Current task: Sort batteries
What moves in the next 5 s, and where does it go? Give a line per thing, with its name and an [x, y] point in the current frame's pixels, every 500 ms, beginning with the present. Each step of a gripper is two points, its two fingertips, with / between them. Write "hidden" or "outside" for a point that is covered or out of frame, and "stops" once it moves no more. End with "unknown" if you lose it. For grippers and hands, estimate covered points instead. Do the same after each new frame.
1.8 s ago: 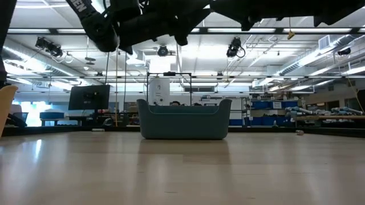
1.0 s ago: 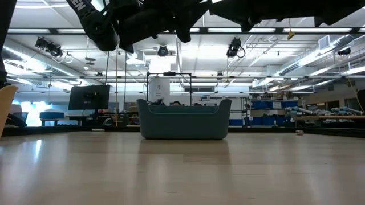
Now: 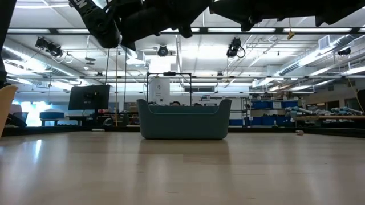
orange basket: [5, 109] [5, 109] [5, 109] [5, 109] [5, 109] [7, 112] [10, 114] [9, 112] [10, 116] stops
dark battery: hidden [198, 13] [123, 38] [33, 47] hidden hidden hidden hidden hidden hidden hidden
robot's left gripper: outside [203, 2]/[202, 1] [141, 36]/[140, 35] [25, 42]/[22, 39] outside outside outside outside outside [133, 35]/[133, 35] [170, 36]/[170, 36]
robot's right gripper: [210, 10]/[210, 11] [212, 34]/[214, 37] [220, 61]/[221, 62] [219, 64]/[219, 64] [218, 66]/[218, 66] [219, 67]/[219, 67] [219, 67]/[219, 67] [219, 67]/[219, 67] [219, 67]/[219, 67] [238, 87]/[238, 87] [331, 102]/[330, 102]

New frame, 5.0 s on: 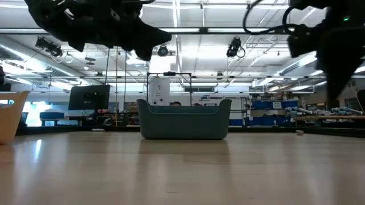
robot's left gripper: [170, 36]/[170, 36] [166, 34]/[166, 34] [164, 49]/[164, 49] [161, 60]/[160, 59] [161, 60]/[161, 60] [161, 61]/[161, 61] [161, 62]/[161, 61] [162, 63]/[162, 63] [162, 63]/[162, 63] [161, 65]/[161, 65] [161, 68]/[161, 68]
robot's right gripper: [331, 102]/[330, 102] outside outside outside outside outside outside outside outside outside outside

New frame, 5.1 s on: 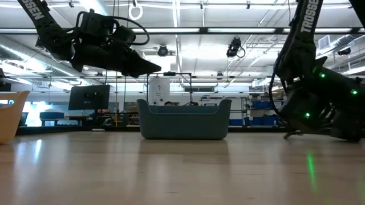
robot's left gripper: [161, 69]/[161, 68] [161, 69]/[161, 69] [161, 70]/[161, 70] [161, 70]/[161, 70] [161, 70]/[161, 70] [161, 70]/[161, 70] [160, 75]/[160, 75] stops

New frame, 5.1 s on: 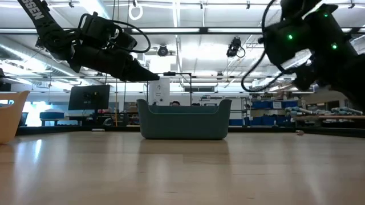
robot's left gripper: [159, 78]/[159, 78] [159, 80]/[159, 79] [159, 80]/[158, 80] [158, 80]/[158, 80] [158, 81]/[158, 81] [160, 75]/[160, 75] [160, 73]/[161, 73] [156, 85]/[156, 85] stops
robot's right gripper: outside outside outside [340, 141]/[339, 141] [295, 114]/[295, 115] [221, 66]/[221, 67] [192, 102]/[192, 103] [191, 118]/[191, 119] [187, 103]/[187, 105] [239, 61]/[239, 62] [345, 53]/[345, 53]

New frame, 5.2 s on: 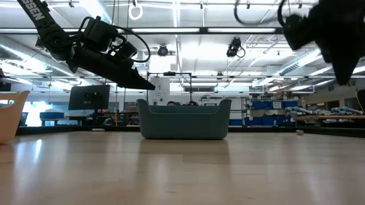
copper-colored battery: [299, 133] [299, 133] [299, 133] [299, 133] [290, 122] [272, 98] hidden hidden hidden hidden hidden
robot's right gripper: [345, 82]/[345, 83] [294, 107]/[298, 108] [297, 122]/[308, 120] [295, 136]/[305, 134] [289, 137]/[292, 137] [267, 102]/[269, 103] [351, 18]/[355, 23] outside outside outside outside

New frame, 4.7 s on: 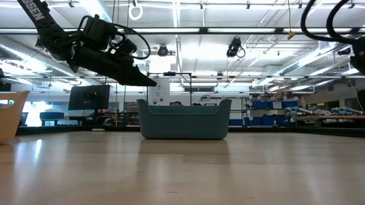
robot's left gripper: [156, 84]/[156, 84] [156, 84]/[156, 84] [156, 84]/[156, 84] [156, 85]/[156, 84] [156, 85]/[156, 85] [156, 84]/[156, 84] [135, 101]/[135, 101] [102, 104]/[102, 104] [94, 116]/[95, 117] [90, 123]/[92, 127] [90, 127]/[92, 131]
robot's right gripper: outside outside outside outside outside [339, 62]/[339, 62] [216, 49]/[216, 49] [212, 67]/[212, 67] [212, 64]/[212, 64] [212, 61]/[212, 61] [212, 60]/[212, 60]

